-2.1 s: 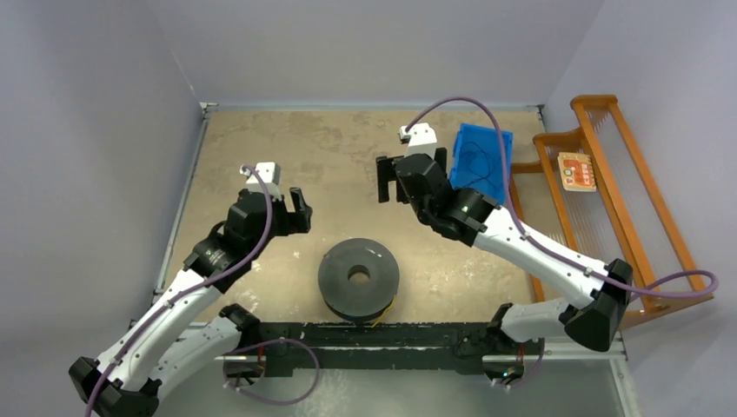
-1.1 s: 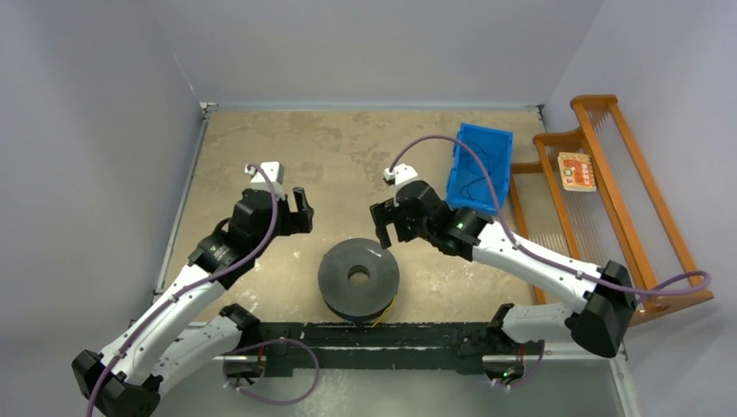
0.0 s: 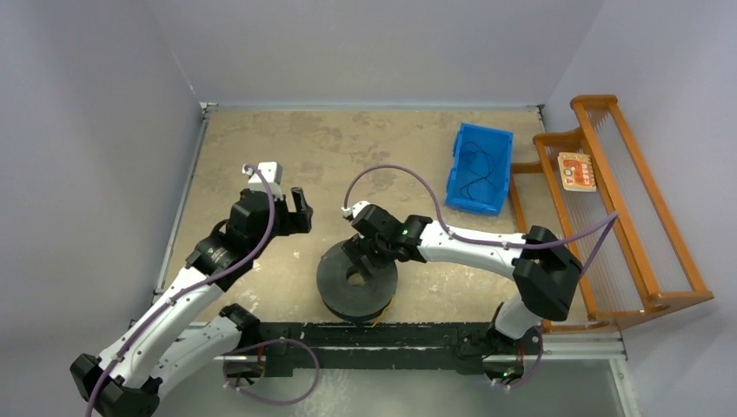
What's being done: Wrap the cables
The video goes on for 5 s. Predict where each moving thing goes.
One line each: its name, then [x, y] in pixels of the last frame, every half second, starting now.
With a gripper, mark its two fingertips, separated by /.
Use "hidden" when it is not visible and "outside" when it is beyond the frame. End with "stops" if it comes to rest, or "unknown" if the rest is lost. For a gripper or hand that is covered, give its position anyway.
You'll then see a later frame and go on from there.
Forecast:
dark grey cable spool: [357, 281] [356, 281] [355, 273] [367, 238] [373, 217] [374, 209] [376, 213] [379, 222] stops
robot's left gripper: [279, 209]/[310, 209] [278, 209]/[310, 209] [277, 208]/[309, 208] [277, 208]/[309, 208] [276, 208]/[308, 207] [284, 209]/[314, 204] [309, 214]/[334, 209] [333, 216]/[348, 212] [342, 220]/[349, 218] [343, 224]/[348, 222] [348, 224]/[349, 223]
robot's right gripper: [361, 271]/[386, 251] [362, 267]/[383, 250] [363, 262]/[385, 246] [378, 229]/[402, 220] [384, 211]/[408, 205] [386, 198]/[410, 193] [388, 203]/[410, 198] [393, 217]/[414, 210] stops

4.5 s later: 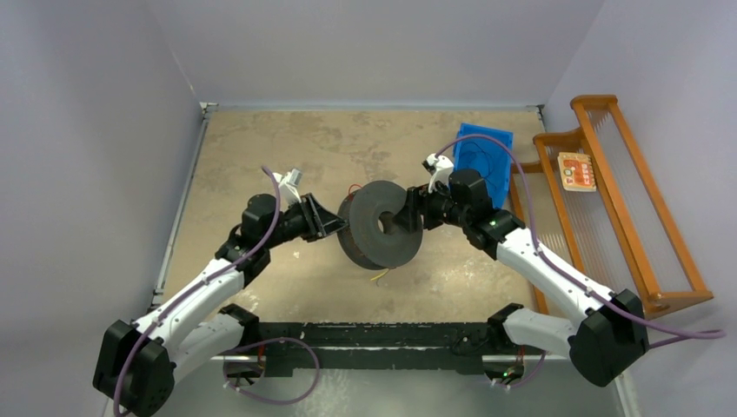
dark grey cable spool: [380, 225] [378, 223] [376, 220] [356, 211] [335, 192] [323, 188] [315, 189] [317, 193] [313, 198] stops
robot's left gripper: [343, 223]/[348, 222] [348, 224]/[349, 224] [345, 220]/[346, 220] [330, 211]/[331, 210] [310, 190]/[312, 190] [301, 182]/[302, 182] [296, 180]/[298, 180] [298, 186]/[300, 186] stops
robot's right gripper: [394, 217]/[414, 209] [394, 217]/[414, 209] [394, 215]/[414, 206] [398, 201]/[423, 190] [422, 179]/[455, 174] [457, 164]/[485, 169] [478, 154]/[494, 160] [475, 151]/[486, 155] [473, 153]/[483, 157] [467, 158]/[475, 162] [466, 158]/[469, 160]

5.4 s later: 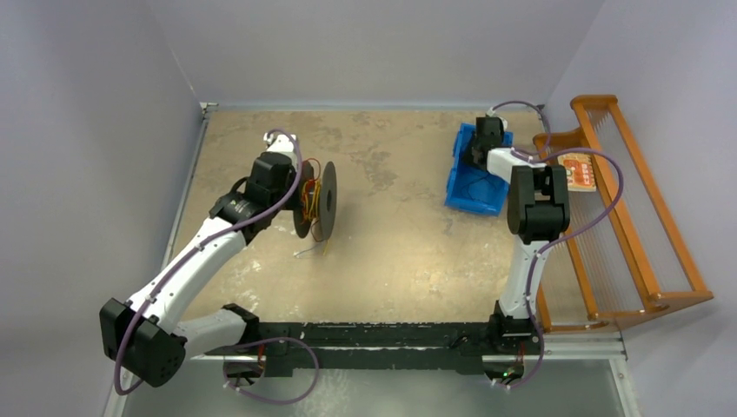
thin black cable: [476, 172] [476, 172] [476, 171] [475, 168] [469, 163] [459, 161] [443, 166] [433, 172] [422, 180] [424, 194] [424, 201]
robot's left gripper: [297, 192]/[299, 192] [300, 192]/[302, 192] [304, 185]/[306, 185] [303, 185]/[313, 184] [304, 185]/[314, 185] [302, 184]/[315, 184] [297, 183]/[316, 183] [293, 181]/[314, 181] [356, 189]/[372, 200] [382, 206]/[397, 221] [388, 209]/[390, 210]
robot's right gripper: [466, 160]/[468, 160] [467, 159]/[467, 159] [475, 143]/[475, 143] [479, 140]/[479, 140] [473, 140]/[473, 140] [451, 137]/[451, 137] [441, 139]/[441, 139] [424, 149]/[424, 149] [414, 169]/[414, 169] [413, 184]/[413, 184] [415, 190]/[415, 190]

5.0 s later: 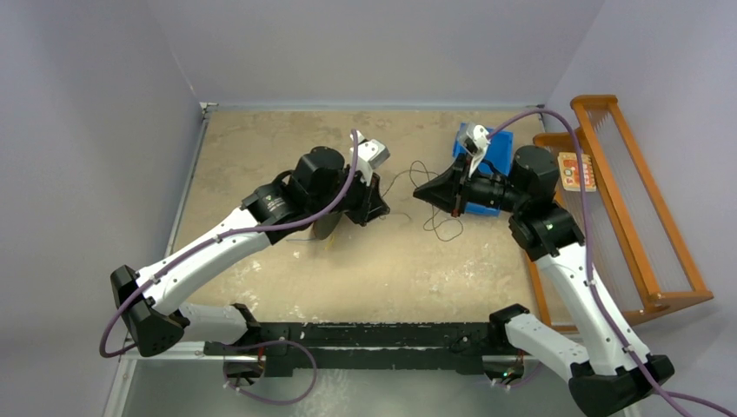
thin black cable: [424, 202] [417, 207] [411, 202] [427, 207] [436, 204] [435, 194] [426, 189] [419, 193] [420, 219] [419, 233] [421, 240]
robot's left gripper: [389, 209]/[390, 210] [383, 183]/[384, 184] [371, 165]/[373, 166] [376, 179]/[377, 180] [373, 183]/[375, 184] [365, 167]/[367, 168] [371, 135]/[373, 135] [378, 155]/[380, 156] [385, 190]/[386, 191] [381, 219]/[383, 220] [379, 229]/[380, 230]
robot's right gripper: [414, 190]/[414, 190] [411, 213]/[411, 213] [410, 245]/[410, 245] [423, 234]/[423, 234] [468, 199]/[468, 199] [491, 175]/[491, 175] [482, 194]/[482, 194] [472, 203]/[487, 212] [445, 201]/[465, 198] [423, 212]/[436, 194] [413, 215]/[422, 195]

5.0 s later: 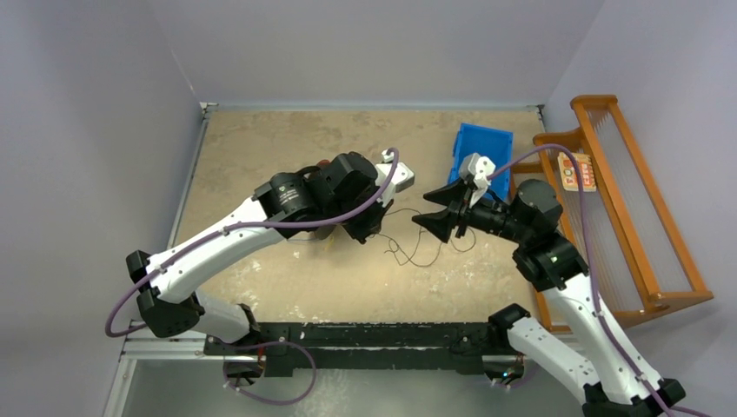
thin black cable: [421, 240] [424, 244] [425, 244] [426, 234] [429, 226] [431, 230] stops
robot's left gripper: [379, 229]/[380, 230] [379, 232]/[380, 234] [378, 231]/[381, 235] [364, 198]/[386, 220] [360, 206]/[383, 221] [378, 198]/[397, 207] [386, 197]/[398, 203] [389, 200]/[398, 204] [391, 202]/[398, 206] [392, 204]/[393, 205] [360, 210]/[362, 211]
robot's right gripper: [412, 215]/[422, 196] [400, 218]/[403, 206] [400, 217]/[400, 217] [414, 203]/[414, 203] [421, 188]/[421, 188] [420, 192]/[420, 192] [421, 200]/[421, 200] [425, 198]/[425, 198] [425, 198]/[425, 198] [429, 191]/[429, 191] [450, 193]/[450, 193]

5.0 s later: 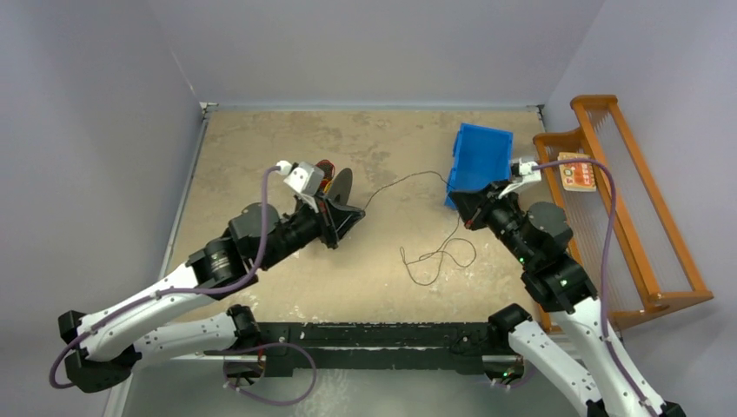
thin black cable: [431, 233] [422, 245] [417, 251] [420, 249] [423, 245] [420, 246] [420, 254] [422, 261] stops
robot's left gripper: [364, 210]/[365, 211] [346, 208]/[347, 209] [360, 206]/[361, 206] [367, 200]/[368, 201] [367, 200]/[368, 201] [358, 202]/[359, 203] [363, 216]/[364, 217] [365, 229]/[366, 230] [361, 236]/[362, 237] [358, 238]/[359, 239] [349, 229]/[358, 240]
robot's right gripper: [451, 190]/[451, 190] [428, 217]/[428, 217] [406, 238]/[406, 238] [402, 245]/[402, 245] [405, 233]/[414, 216] [413, 223]/[429, 195] [399, 227]/[405, 195] [383, 239]/[383, 207] [369, 252]/[368, 226] [371, 244]/[370, 231] [372, 233]/[372, 233]

